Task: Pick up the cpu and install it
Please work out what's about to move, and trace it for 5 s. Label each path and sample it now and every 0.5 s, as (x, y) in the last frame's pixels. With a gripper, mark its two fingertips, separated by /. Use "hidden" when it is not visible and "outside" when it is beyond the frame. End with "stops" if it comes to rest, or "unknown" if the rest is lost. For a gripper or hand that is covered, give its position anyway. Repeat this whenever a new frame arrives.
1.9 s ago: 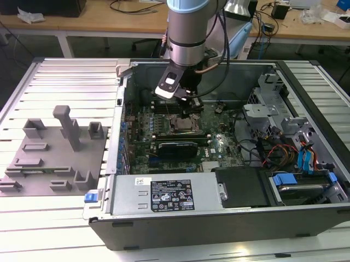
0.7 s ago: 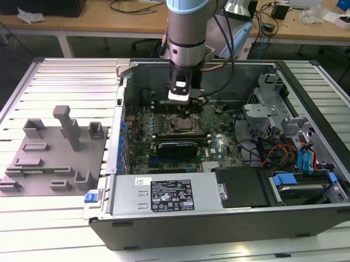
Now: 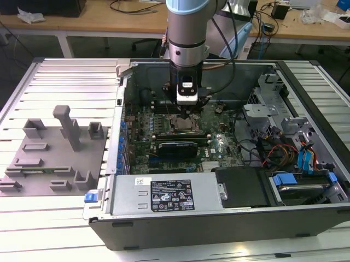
gripper: (185, 118)/(185, 118) (185, 118)/(185, 118) (185, 118)/(185, 118) (185, 118)/(185, 118) (185, 119)/(185, 119) (184, 121)/(184, 121) (179, 122)/(179, 122) (174, 123)/(174, 123) (172, 125)/(171, 125) stops

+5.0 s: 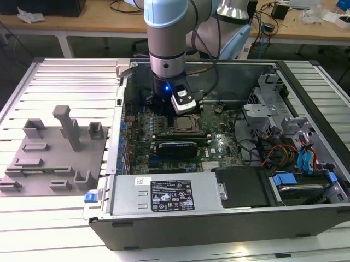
gripper: (171, 125)/(171, 125) (171, 126)/(171, 125) (171, 126)/(171, 126) (171, 126)/(171, 126) (171, 126)/(171, 126) (171, 125)/(171, 125) (171, 124)/(171, 124) (171, 121)/(171, 121) (172, 117)/(171, 117) (176, 116)/(176, 116) (186, 116)/(186, 116)

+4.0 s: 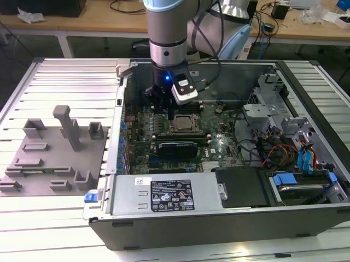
gripper: (172, 117)/(171, 117) (176, 116)/(176, 116) (186, 116)/(186, 116) (188, 116)/(187, 116) (188, 116)/(188, 116) (188, 116)/(188, 116) (186, 116)/(185, 116) (184, 116)/(184, 116) (182, 117)/(182, 116) (181, 117)/(180, 117) (178, 117)/(178, 117)

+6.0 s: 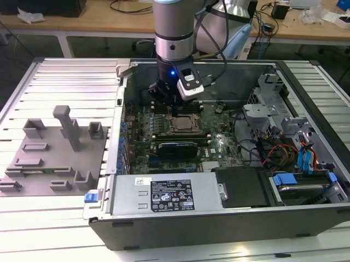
gripper: (175, 115)/(175, 115) (175, 111)/(175, 111) (175, 111)/(174, 111) (172, 111)/(172, 111) (170, 111)/(170, 111) (169, 111)/(169, 111) (165, 111)/(165, 111) (164, 109)/(164, 109) (164, 108)/(164, 108) (164, 105)/(164, 105) (164, 105)/(164, 105)

